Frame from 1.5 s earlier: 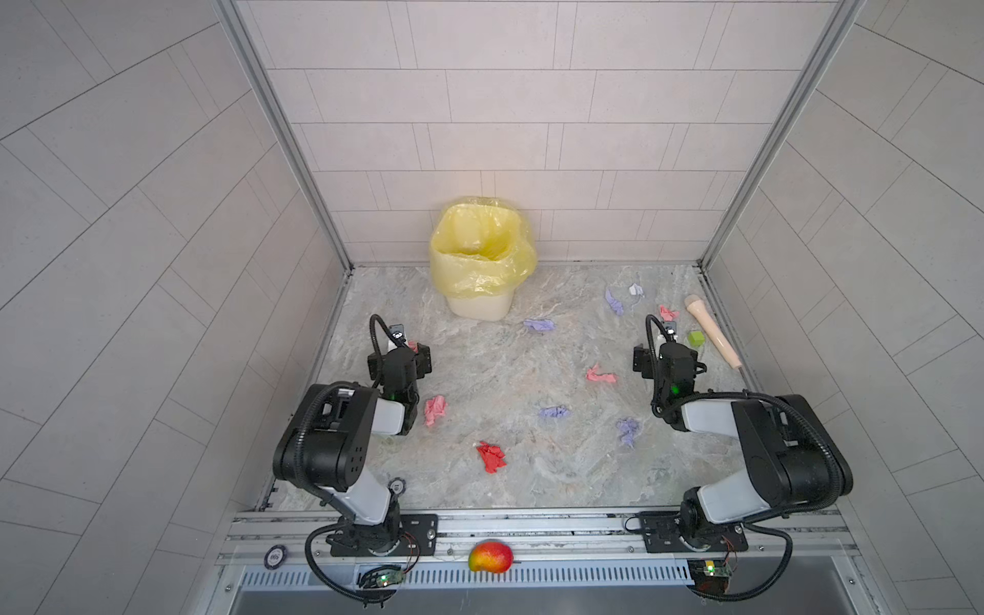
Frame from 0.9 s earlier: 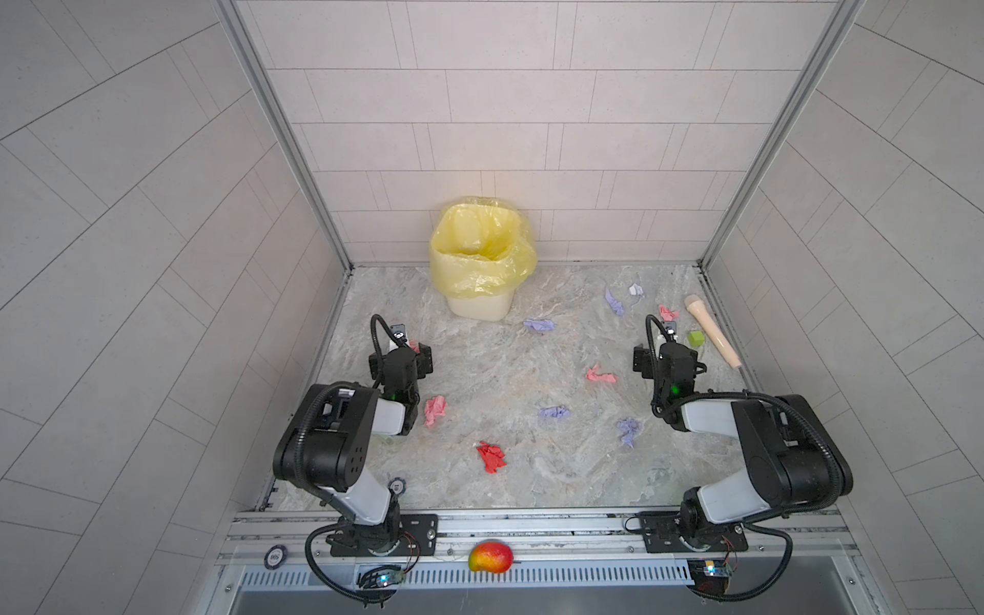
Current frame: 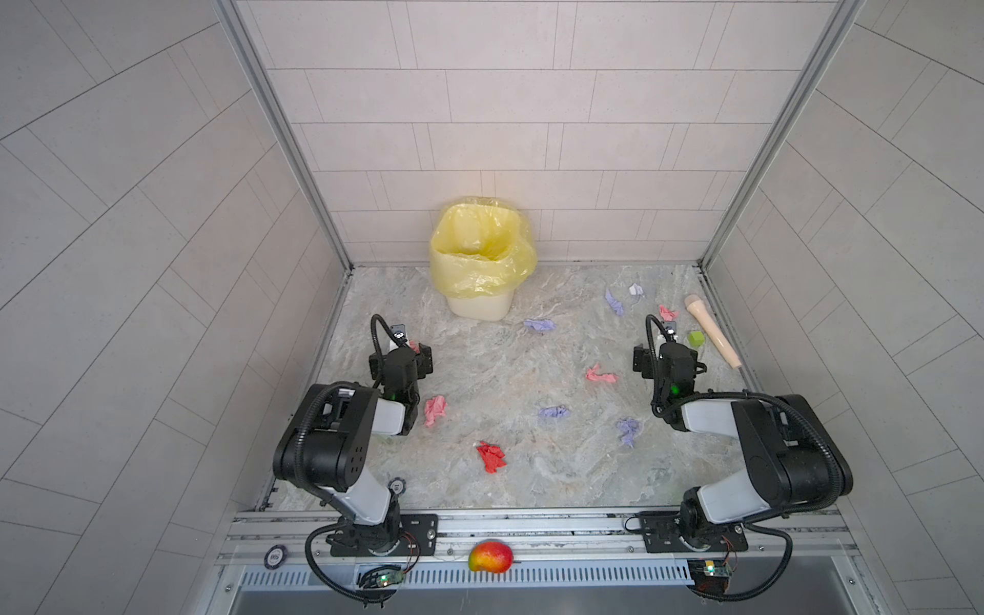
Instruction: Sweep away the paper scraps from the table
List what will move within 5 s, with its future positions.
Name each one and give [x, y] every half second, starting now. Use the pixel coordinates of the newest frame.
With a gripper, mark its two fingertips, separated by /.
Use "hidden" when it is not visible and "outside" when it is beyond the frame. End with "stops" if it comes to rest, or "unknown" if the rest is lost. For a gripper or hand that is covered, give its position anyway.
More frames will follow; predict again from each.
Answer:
trash bin with yellow bag: [483, 258] [483, 258] [483, 258] [474, 259] [462, 259] [452, 260] stops
left gripper: [401, 357]/[411, 357] [395, 334]/[410, 334] [389, 312]/[409, 312] [390, 317]/[410, 317] [389, 320]/[409, 320] [390, 316]/[409, 316] [394, 279]/[411, 280] [397, 243]/[413, 244] [397, 235]/[410, 237] stops
right gripper: [658, 360]/[667, 358] [609, 314]/[614, 307] [560, 269]/[561, 255] [524, 255]/[524, 244] [493, 254]/[495, 246] [474, 259]/[477, 254] [500, 292]/[504, 285] [525, 325]/[530, 317] [535, 327]/[540, 319] stops

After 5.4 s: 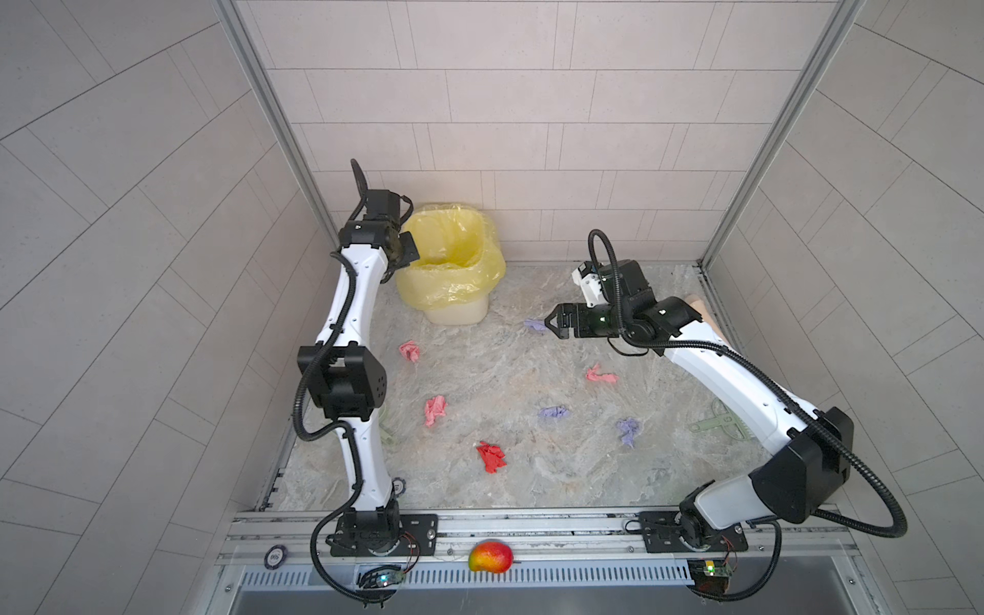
left gripper: [403, 243]/[409, 244] [404, 254]/[411, 255] [411, 255]/[417, 257] [409, 252]/[423, 255] [415, 274]/[434, 281] [484, 324]/[494, 340] [507, 331]/[515, 346] [511, 332]/[517, 347] stops
right gripper: [543, 324]/[547, 317] [546, 327]/[550, 320] [547, 331]/[552, 323] [552, 327]/[557, 320] [613, 346]/[618, 334] [676, 392]/[680, 378] [700, 417]/[695, 401] [704, 426]/[700, 408] [709, 427]/[706, 412] [711, 425]/[710, 417] [701, 411]/[701, 403]

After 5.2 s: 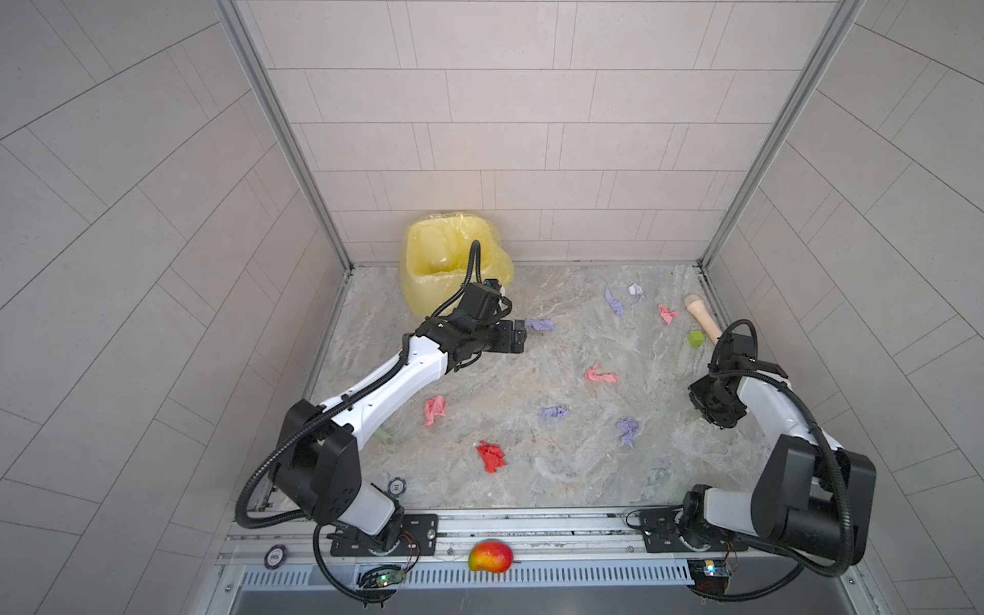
green hand brush with white bristles: hidden hidden [612, 335] [602, 332] [592, 328] [581, 316] [571, 267] [568, 249] [570, 246] [572, 250] [576, 260]
left gripper: [517, 326]/[523, 341] [536, 327]/[542, 339] [575, 323]/[584, 332] [579, 322]/[585, 329] [581, 323]/[584, 328] [574, 313]/[578, 316] [557, 265]/[561, 268] [554, 249]/[559, 252] stops
right gripper: [698, 406]/[698, 398] [653, 384]/[656, 378] [613, 367]/[620, 364] [604, 365]/[610, 362] [595, 362]/[601, 359] [586, 350]/[595, 343] [599, 312]/[605, 306] [599, 291]/[604, 286] [598, 283]/[603, 279] [601, 287]/[605, 282] [604, 293]/[608, 288]

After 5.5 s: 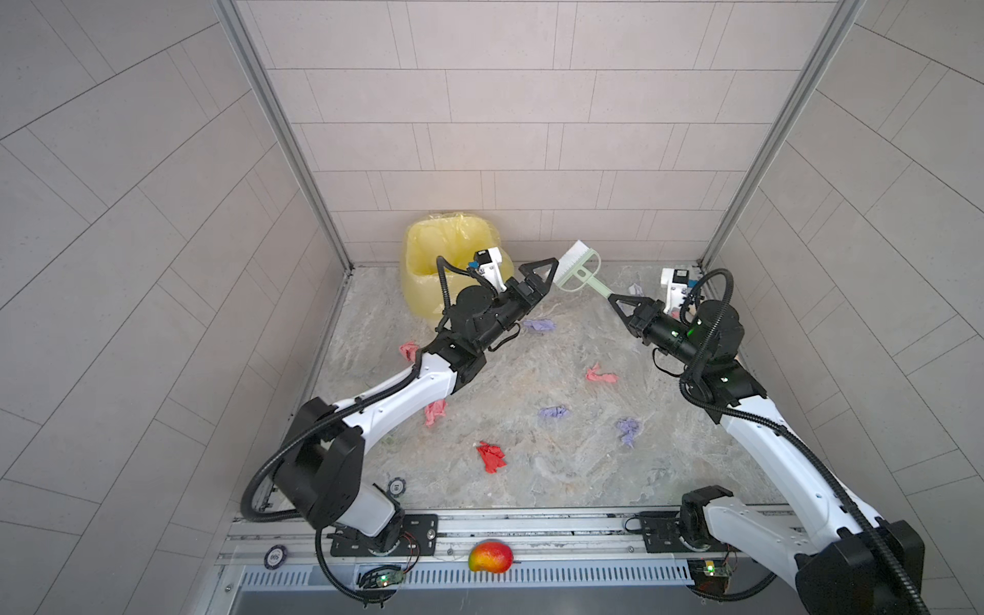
green hand brush with white bristles: [580, 271] [588, 291] [597, 311] stops
left gripper: [552, 258]/[558, 263] [490, 316]/[498, 326] [427, 374]/[438, 389] [393, 402]/[412, 413] [378, 424]/[400, 434] [374, 429]/[395, 437] [375, 430]/[397, 438] [374, 434]/[392, 437] stops
right gripper: [607, 300]/[610, 294] [617, 315]/[620, 310] [626, 331]/[629, 326] stops

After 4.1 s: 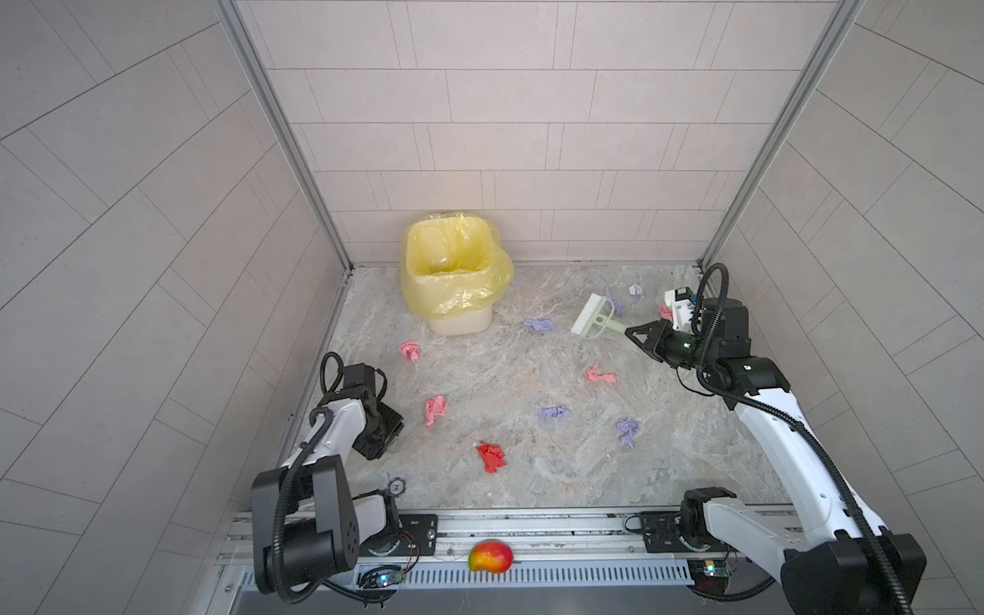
green hand brush with white bristles: [598, 318] [598, 318] [598, 318] [599, 323] [604, 344] [615, 366] [647, 383] [666, 403] [663, 415] stops
light green dustpan: hidden hidden hidden hidden hidden [486, 403] [553, 424] [580, 433] [588, 436] [595, 440] [598, 441]
left gripper: [380, 435]/[387, 437] [380, 434]/[387, 436] [380, 434]/[387, 435] [385, 410]/[392, 413] [418, 413]/[426, 417] [465, 424]/[472, 429] [526, 431]/[529, 438] [553, 431]/[555, 439] [562, 431]/[563, 439] [567, 432]/[567, 440] [571, 433]/[571, 441]
right gripper: [624, 332]/[627, 327] [624, 333]/[627, 328] [623, 333]/[626, 329] [625, 336]/[627, 330] [630, 352]/[632, 347] [640, 369]/[641, 364] [662, 381]/[663, 375] [673, 393]/[673, 387] [669, 399]/[669, 393] stops

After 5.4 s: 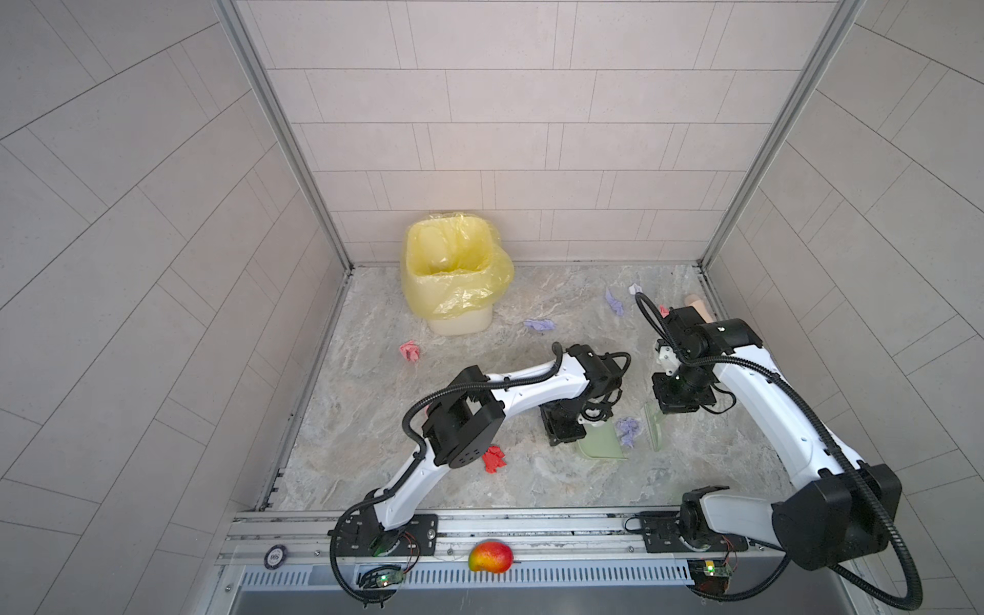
green hand brush with white bristles: [655, 423] [650, 423] [629, 423] [632, 418] [642, 411] [649, 405] [641, 398] [635, 393] [631, 388] stops
light green dustpan: [598, 440] [598, 440] [598, 438] [598, 433] [598, 426] [594, 412] [573, 365] [527, 318] [452, 285] [416, 265] [408, 245]
purple crumpled paper scrap: [627, 430] [627, 430] [608, 437] [601, 433] [597, 425] [589, 411] [566, 370] [523, 327] hidden hidden hidden
left gripper: [572, 430]/[572, 438] [572, 430]/[572, 438] [572, 430]/[572, 438] [571, 427]/[572, 434] [570, 422]/[571, 430] [564, 411]/[566, 419] [541, 378]/[545, 384] [498, 341]/[504, 347] [433, 313]/[440, 317] [403, 293]/[411, 295] [395, 270]/[403, 272]
right gripper: [658, 400]/[658, 394] [655, 400]/[655, 394] [638, 402]/[638, 396] [645, 400]/[645, 394] [658, 398]/[658, 391] [667, 394]/[668, 388] [661, 391]/[662, 384] [655, 387]/[656, 381] [651, 383]/[652, 377] stops

